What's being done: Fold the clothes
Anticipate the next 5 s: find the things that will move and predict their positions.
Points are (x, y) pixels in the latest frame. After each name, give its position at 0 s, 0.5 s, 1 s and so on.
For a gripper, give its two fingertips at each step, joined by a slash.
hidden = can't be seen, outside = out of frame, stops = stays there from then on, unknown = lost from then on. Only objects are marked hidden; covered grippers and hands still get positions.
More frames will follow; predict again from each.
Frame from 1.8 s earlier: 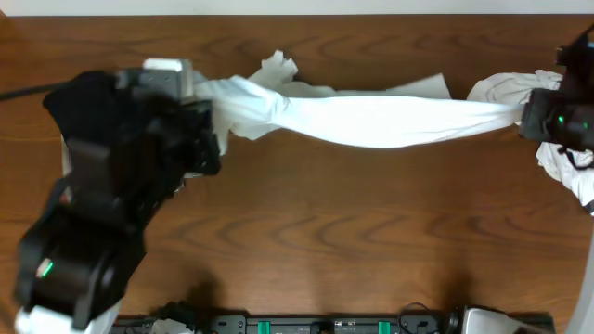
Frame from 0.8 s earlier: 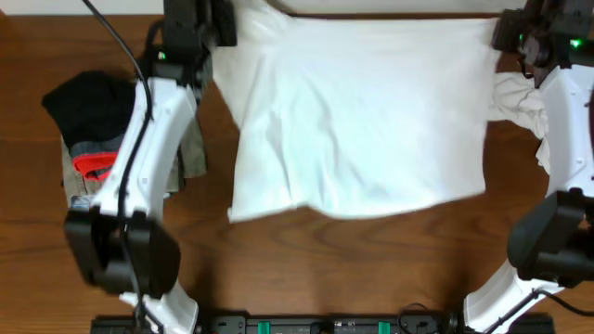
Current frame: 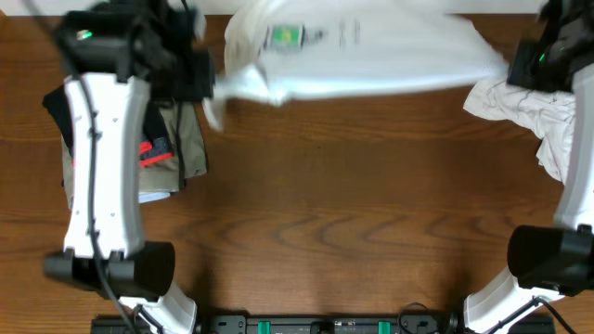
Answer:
white T-shirt with robot print: (353, 48) (346, 123) (348, 130) (348, 123) (346, 120) (345, 119) (345, 119) (345, 119) (349, 120) (355, 122) (361, 125)
robot's left gripper: (206, 97)/(207, 97) (229, 195)/(229, 195) (231, 208)/(232, 208) (232, 153)/(233, 153) (232, 121)/(233, 121) (232, 106)/(236, 106) (223, 121)/(241, 120) (219, 159)/(237, 158) (219, 175)/(239, 174) (220, 185)/(240, 184) (237, 186)/(258, 186)
robot's right gripper: (521, 87)/(521, 87) (494, 172)/(494, 172) (490, 193)/(490, 193) (490, 157)/(490, 157) (493, 154)/(493, 154) (488, 144)/(490, 145) (486, 139)/(494, 142) (482, 161)/(483, 161) (477, 179)/(479, 180) (498, 186)/(501, 187) (498, 186)/(500, 187)

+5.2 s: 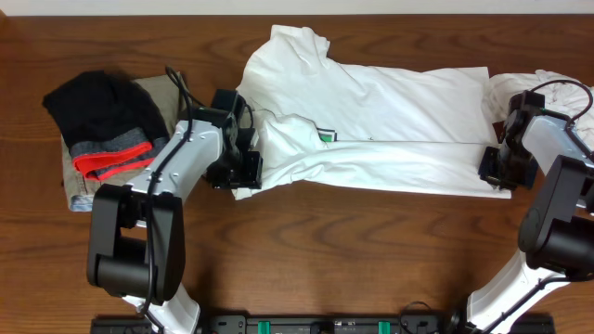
robot's left gripper: (239, 185)/(260, 186) (235, 180)/(256, 181) (236, 190)/(237, 190) (212, 161)/(219, 162) (222, 183)/(231, 184) (228, 186)/(243, 186) (221, 189)/(237, 188) (223, 192)/(227, 192) (214, 180)/(215, 180) (213, 150)/(215, 150) (242, 122)/(257, 123)
robot's right gripper: (498, 186)/(500, 187) (497, 186)/(500, 187) (497, 187)/(500, 187) (497, 186)/(499, 187) (497, 186)/(499, 187) (497, 186)/(499, 187) (497, 187)/(499, 187) (497, 187)/(499, 187) (497, 187)/(499, 187) (494, 182)/(495, 183) (472, 148)/(475, 149)

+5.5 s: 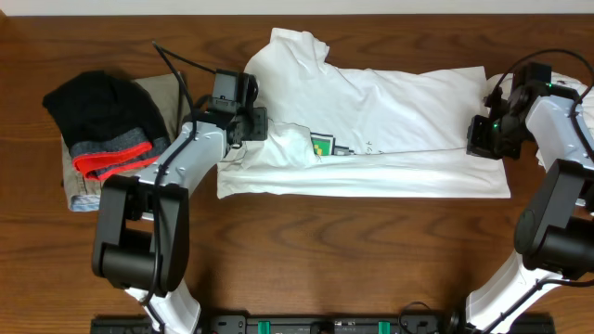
white T-shirt with robot print: (360, 127) (360, 127) (359, 131) (357, 145) stops
robot's left gripper: (246, 121)/(265, 122) (244, 149)/(262, 150) (238, 170)/(259, 170) (232, 193)/(253, 193) (218, 114)/(248, 115) (221, 103)/(252, 103) (221, 104)/(252, 105) (222, 97)/(253, 98) (205, 71)/(237, 71) (222, 39)/(254, 40) (248, 55)/(274, 56)
robot's right gripper: (469, 151)/(472, 152) (467, 150)/(471, 152) (461, 175)/(466, 176) (462, 191)/(465, 192) (496, 104)/(507, 107) (502, 95)/(502, 95) (499, 110)/(499, 110) (526, 122)/(531, 124) (520, 56)/(534, 60) (502, 87)/(518, 91) (501, 92)/(516, 96)

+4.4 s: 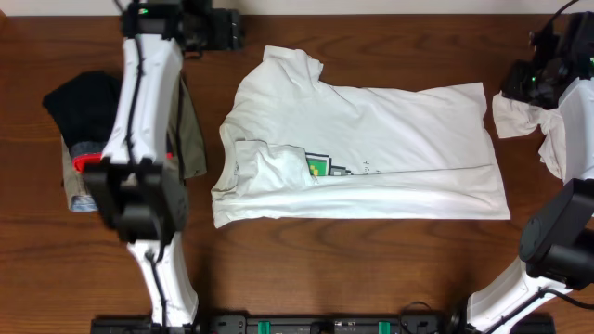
robot's left gripper: (211, 32)/(244, 33) (247, 60)/(273, 61) (251, 50)/(276, 52) (265, 57)/(275, 58) (272, 53)/(280, 53) (258, 57)/(274, 57) (268, 58)/(283, 59) (271, 61)/(278, 62) (270, 66)/(272, 66) (272, 83)/(273, 83) (272, 84)/(273, 84)
robot's right gripper: (503, 84)/(519, 88) (501, 90)/(517, 95) (499, 93)/(514, 97) (494, 91)/(504, 94) (498, 84)/(506, 86) (490, 96)/(498, 98) (490, 97)/(497, 99) (490, 98)/(497, 100) (490, 98)/(497, 100) (495, 77)/(504, 79) (480, 80)/(491, 82)

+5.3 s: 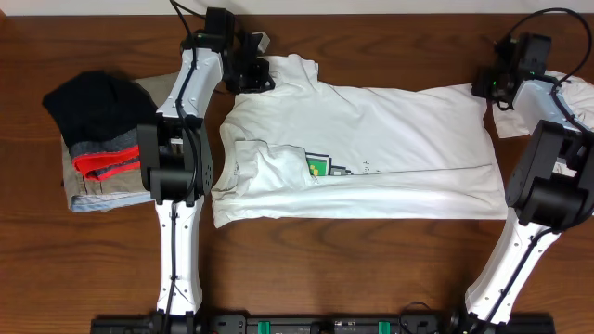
white T-shirt with robot print: (356, 148) (356, 148) (357, 149) (358, 151) (358, 157) (358, 165) (358, 171) (358, 172) stops
robot's left gripper: (272, 84)/(273, 84) (272, 85)/(273, 85) (271, 78)/(272, 78) (267, 73)/(267, 73) (247, 93)/(248, 93) (245, 108)/(246, 108) (246, 122)/(246, 122) (248, 129)/(249, 128) (250, 138)/(250, 138) (251, 161)/(252, 161) (250, 176)/(251, 175)
robot's right gripper: (475, 81)/(488, 83) (474, 84)/(474, 84) (478, 89)/(478, 89) (495, 84)/(495, 84) (498, 111)/(498, 111) (512, 122)/(512, 122) (508, 135)/(508, 135) (513, 142)/(513, 142) stops

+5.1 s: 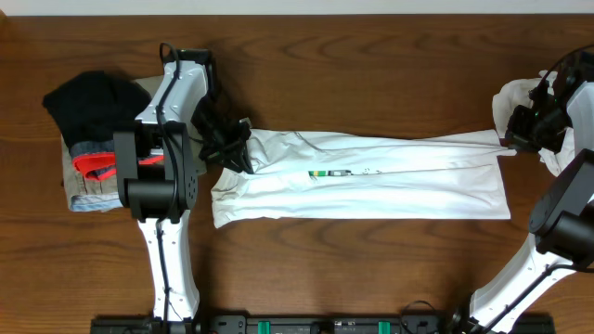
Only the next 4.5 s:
robot's left gripper: (250, 176)/(251, 175) (254, 192)/(255, 191) (250, 196)/(251, 196) (247, 198)/(251, 196) (242, 199)/(246, 198) (234, 187)/(235, 187) (237, 128)/(239, 127) (268, 177)/(270, 177) (261, 193)/(269, 193) (259, 192)/(267, 192)
robot's right gripper: (513, 146)/(513, 146) (512, 149)/(512, 149) (506, 156)/(509, 158) (505, 159)/(509, 161) (517, 162)/(523, 164) (501, 149)/(506, 151) (480, 142)/(484, 143) (466, 165)/(471, 167) (465, 165)/(472, 168) (472, 167)/(482, 172)

